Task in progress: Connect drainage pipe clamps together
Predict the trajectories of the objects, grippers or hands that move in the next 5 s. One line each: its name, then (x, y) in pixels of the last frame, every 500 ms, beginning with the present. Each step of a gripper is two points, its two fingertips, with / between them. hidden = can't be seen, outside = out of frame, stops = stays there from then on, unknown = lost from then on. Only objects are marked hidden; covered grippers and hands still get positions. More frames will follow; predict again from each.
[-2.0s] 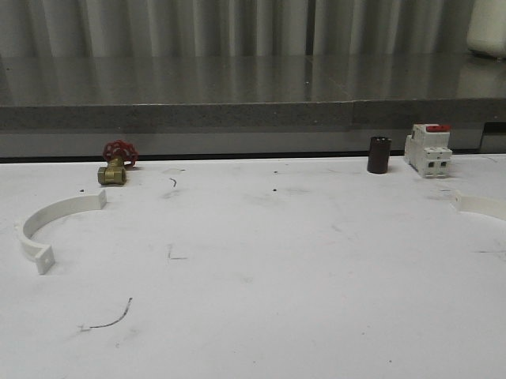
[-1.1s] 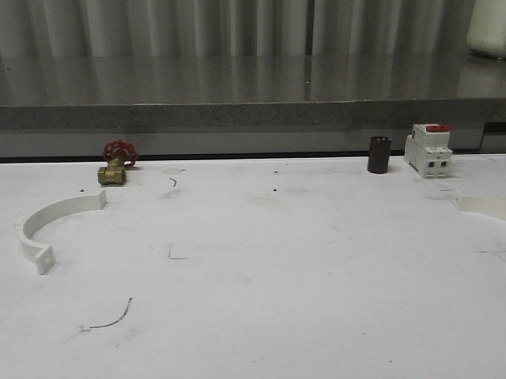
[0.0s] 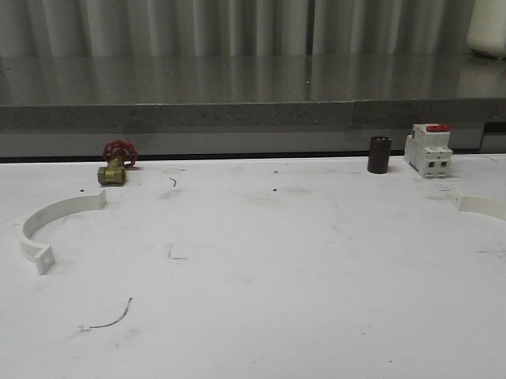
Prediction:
white half-ring pipe clamp: (60, 231) (60, 231) (60, 231) (60, 231) (60, 231) (61, 230) (75, 220) (148, 188) (255, 212) (280, 218) (283, 225)
robot's left gripper: outside outside outside outside (9, 214)/(46, 215) (18, 229)/(42, 230) (26, 227)/(38, 227) (120, 171)/(132, 173) (237, 204)/(249, 205) (247, 217)/(260, 217) (248, 227)/(261, 226)

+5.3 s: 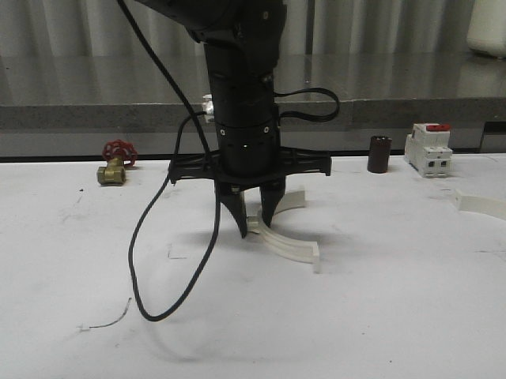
robot's left gripper: (247, 228)/(264, 228) (236, 145)/(260, 149) outside outside outside stops

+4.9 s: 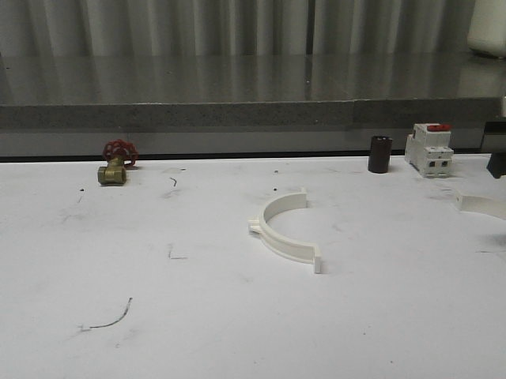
white half-ring pipe clamp: (501, 224) (504, 224) (497, 195) (467, 149) (421, 160) (375, 172) (357, 210) (346, 226) (343, 228) (341, 229) (341, 232)
robot's right gripper: outside outside outside (482, 113)/(504, 115) (406, 97)/(427, 97) (393, 165)/(415, 165) (368, 204)/(388, 205) (363, 222)/(383, 223) (360, 222)/(379, 223) (357, 223)/(376, 224) (357, 226)/(378, 226)

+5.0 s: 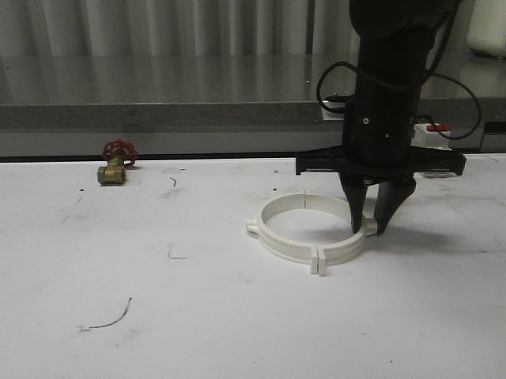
robot's right gripper: (357, 226)/(378, 226) (353, 222)/(375, 223) (386, 92)/(424, 92) outside outside outside stops

